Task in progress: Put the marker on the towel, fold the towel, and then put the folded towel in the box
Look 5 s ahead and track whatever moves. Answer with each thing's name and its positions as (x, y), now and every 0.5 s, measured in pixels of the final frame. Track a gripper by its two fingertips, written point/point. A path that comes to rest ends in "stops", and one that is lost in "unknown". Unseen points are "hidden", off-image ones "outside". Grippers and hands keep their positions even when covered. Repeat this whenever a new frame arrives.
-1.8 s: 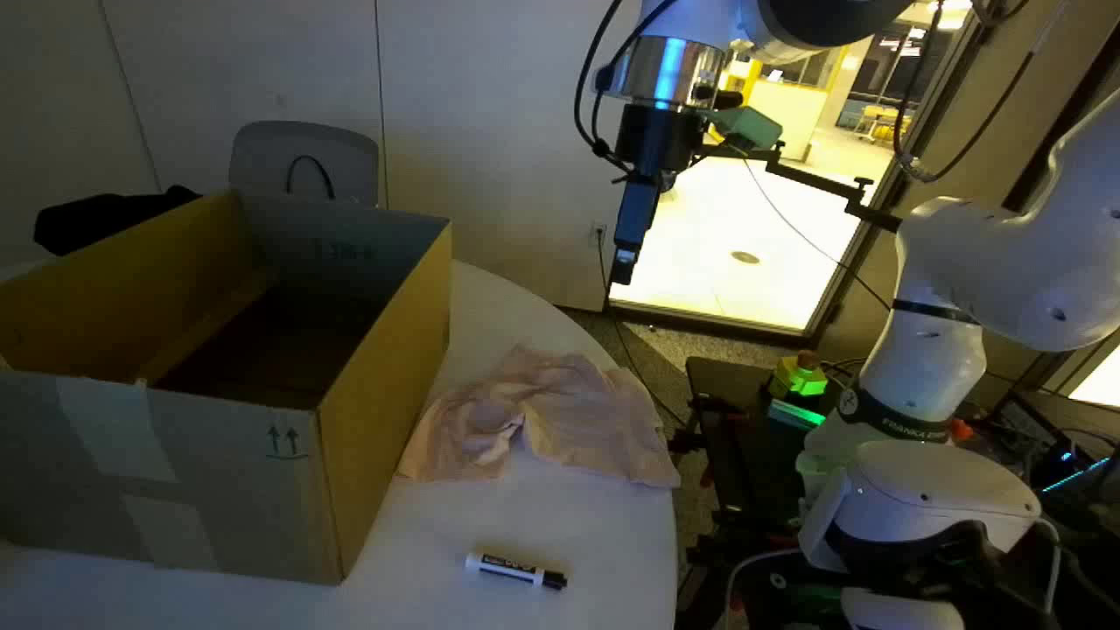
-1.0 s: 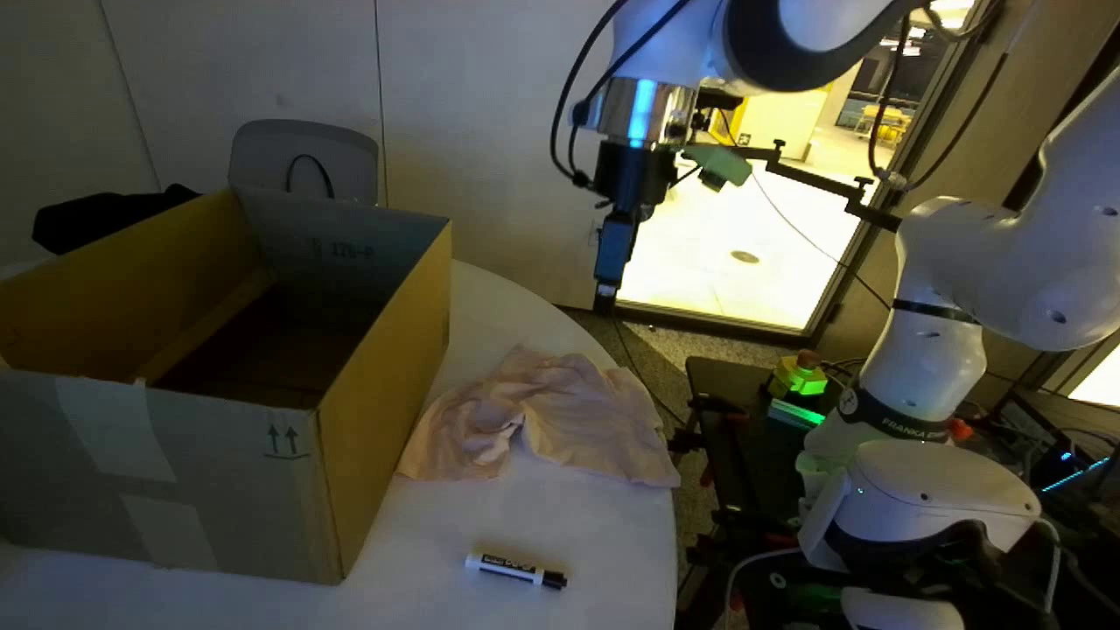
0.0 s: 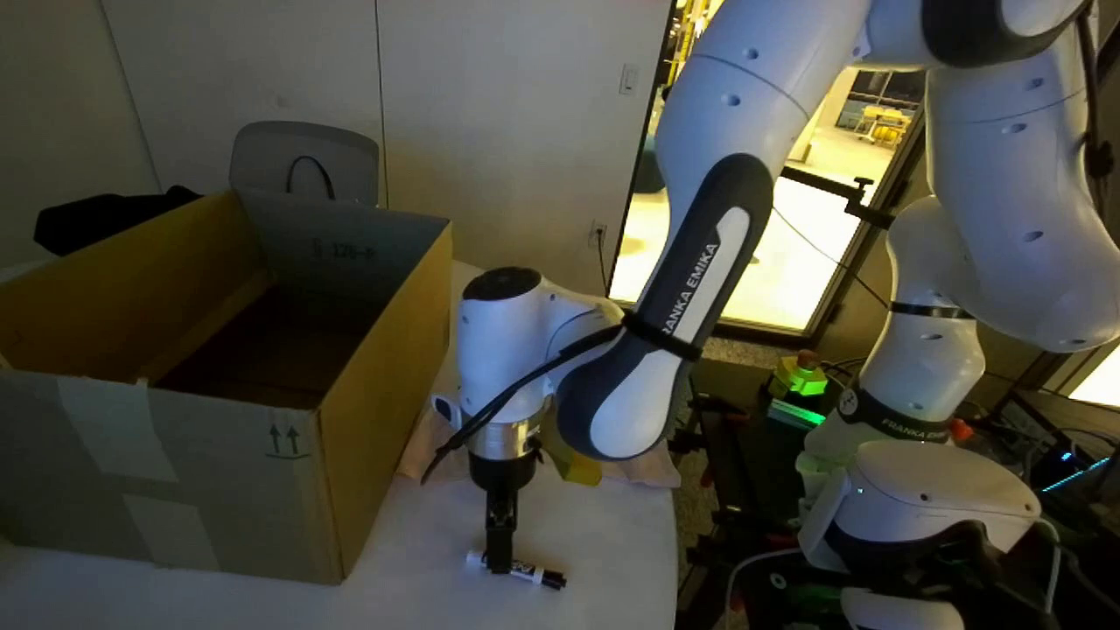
black and white marker: (516, 571) (526, 548) (524, 551) (522, 554) (523, 552) (524, 551) (536, 522) (532, 464) (530, 411) (540, 401) (542, 404)
gripper: (504, 506)/(502, 566) (478, 523)/(474, 585) (479, 521)/(475, 584) (499, 516)/(498, 579) (511, 520)/(511, 580) (519, 546)/(519, 569) (541, 541)/(541, 547) (529, 474)/(528, 479) (530, 415)/(528, 419) (544, 408)/(542, 411) (548, 398)/(534, 416)

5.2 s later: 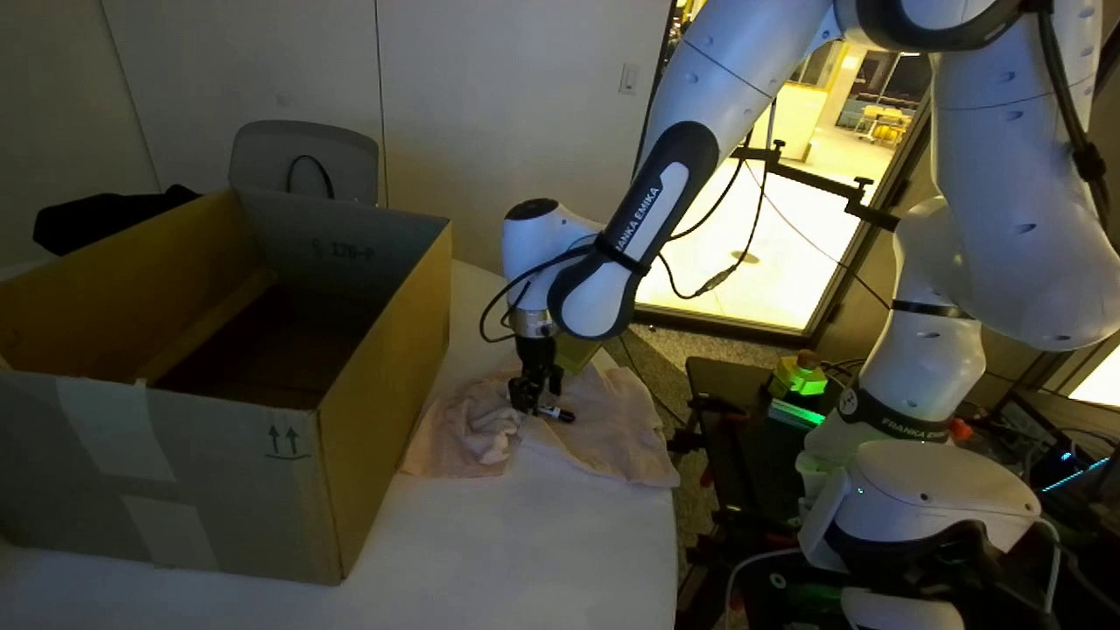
pink towel: (541, 420) (541, 420) (541, 420) (541, 420) (541, 420) (544, 420) (541, 418) (522, 414) (497, 425) (493, 438) (490, 450)
gripper: (554, 393)/(533, 418) (589, 392)/(561, 422) (623, 399)/(590, 424) (640, 392)/(602, 411) (642, 405)/(606, 419) (622, 419)/(609, 424) (593, 415)/(593, 415) (551, 390)/(551, 390) (497, 420)/(497, 420) (477, 435)/(461, 450) (465, 449)/(437, 498)

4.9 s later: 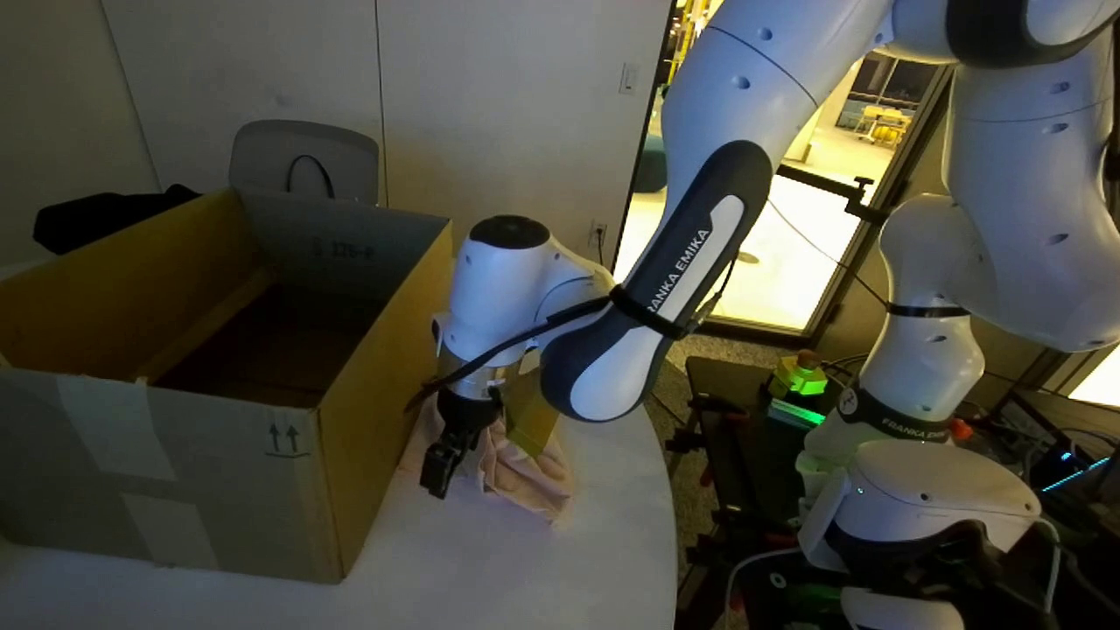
pink towel: (490, 450) (490, 450) (490, 450) (490, 450) (482, 438) (474, 429) (472, 426) (472, 405) (474, 365) (477, 325) (460, 270)
gripper: (467, 448)/(439, 491) (468, 448)/(442, 500) (503, 406)/(475, 450) (538, 407)/(510, 447) (535, 420)/(504, 451) (517, 410)/(486, 436) (502, 420)/(489, 431) (496, 422)/(491, 427) (497, 381)/(492, 385) (493, 313)/(488, 317) (473, 248)/(466, 252)

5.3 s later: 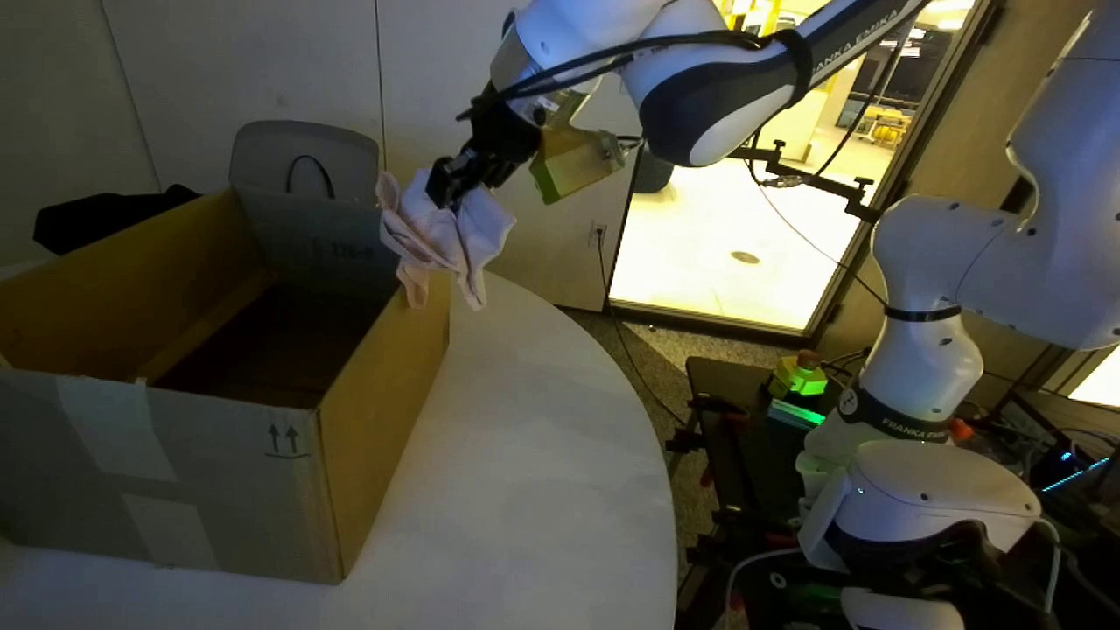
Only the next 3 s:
pink towel: (443, 234) (369, 200) (287, 279) (289, 352) (310, 389) stops
gripper: (453, 204)/(445, 207) (393, 154)/(384, 156) (302, 226)/(291, 229) (299, 264)/(254, 282) (345, 259)/(286, 286) (494, 250)/(466, 274) (632, 226)/(634, 251)

